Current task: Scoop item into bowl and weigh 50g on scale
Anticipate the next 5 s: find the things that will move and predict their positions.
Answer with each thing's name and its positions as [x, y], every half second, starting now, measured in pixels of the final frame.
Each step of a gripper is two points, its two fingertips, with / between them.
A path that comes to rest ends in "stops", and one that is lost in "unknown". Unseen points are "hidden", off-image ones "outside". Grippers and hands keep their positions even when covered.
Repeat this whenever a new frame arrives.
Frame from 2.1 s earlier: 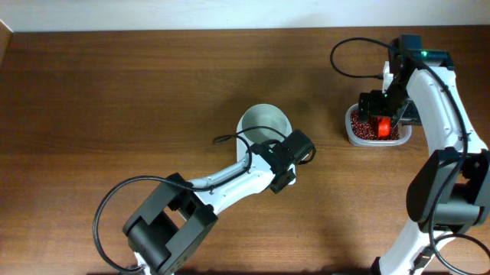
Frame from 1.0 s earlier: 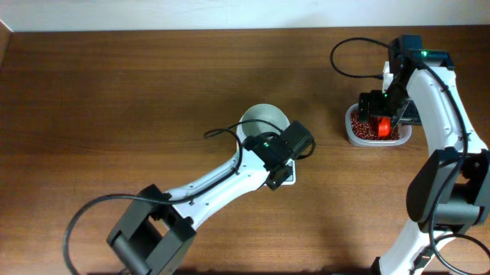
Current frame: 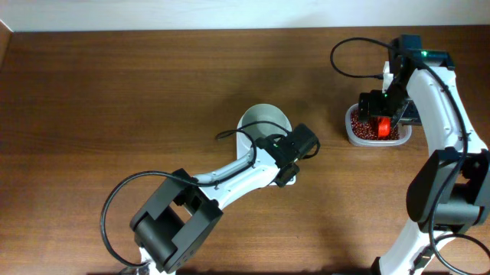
robot's left gripper: [275, 164]/[275, 164] [272, 167]/[272, 167] [271, 171]/[271, 171] [272, 172]/[272, 172] [274, 169]/[274, 169] [273, 169]/[273, 169] [272, 170]/[272, 170] [262, 136]/[262, 136] [155, 85]/[155, 85] [239, 151]/[239, 151] [271, 166]/[271, 166]

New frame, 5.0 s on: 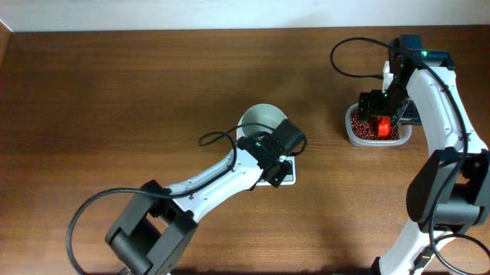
robot's left gripper: [271, 166]/[271, 166] [274, 163]/[274, 163] [272, 168]/[272, 168] [273, 168]/[273, 168] [276, 168]/[276, 168] [272, 173]/[272, 173] [273, 170]/[273, 170] [279, 160]/[279, 160] [164, 66]/[164, 66] [202, 98]/[202, 98] [278, 158]/[278, 158]

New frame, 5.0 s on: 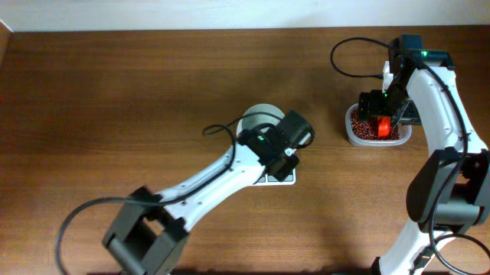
robot's left gripper: [278, 158]/[278, 158] [273, 164]/[273, 164] [273, 170]/[273, 170] [273, 170]/[273, 170] [278, 150]/[278, 150] [165, 62]/[165, 62] [130, 67]/[130, 67] [185, 120]/[185, 120] [233, 156]/[233, 156] [237, 172]/[241, 174] [229, 168]/[261, 188]

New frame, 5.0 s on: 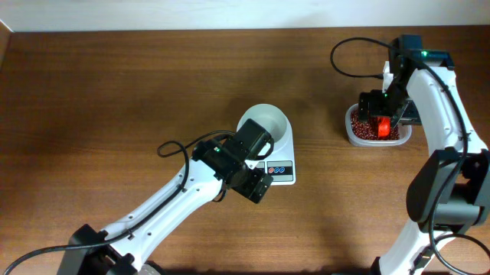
robot's right gripper: [363, 120]/[401, 123] [363, 120]/[401, 123] [363, 120]/[401, 123] [374, 120]/[397, 123] [376, 120]/[386, 121] [376, 122]/[383, 123] [383, 121]/[383, 121] [384, 123]/[384, 123] [381, 124]/[381, 125] [383, 127]/[383, 127] [395, 128]/[395, 129]

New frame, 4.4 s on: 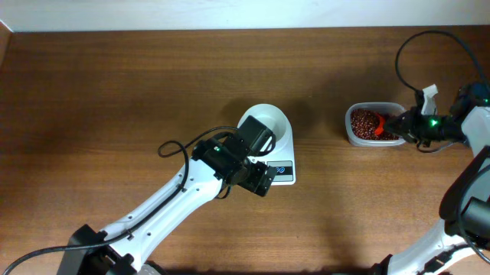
red measuring scoop: [380, 125] [383, 123] [386, 122] [389, 121] [392, 123] [392, 123] [394, 121] [393, 119] [393, 118] [378, 115] [360, 111]
robot's right gripper: [383, 126]/[383, 127] [394, 129]/[394, 129] [400, 125]/[400, 125] [407, 128]/[407, 128] [406, 127]/[406, 128] [406, 128]/[406, 128] [407, 126]/[407, 126] [407, 124]/[407, 124] [407, 123]/[407, 123] [407, 125]/[407, 125] [383, 117]/[383, 117]

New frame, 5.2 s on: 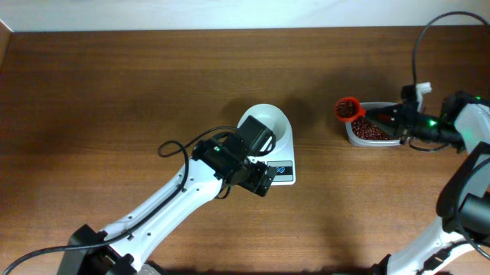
red measuring scoop: [350, 110] [308, 114] [271, 118] [271, 117] [269, 112] [266, 109] [266, 107] [267, 107] [282, 102] [308, 95] [334, 100]
robot's right gripper: [366, 114]/[366, 114] [312, 120]/[312, 120] [286, 119]/[286, 119] [282, 111]/[282, 111] [287, 108]/[287, 108] [279, 112]/[279, 111] [279, 111]/[279, 111] [282, 110]/[282, 110] [280, 110]/[280, 110] [298, 97]/[298, 97] [376, 111]/[376, 111]

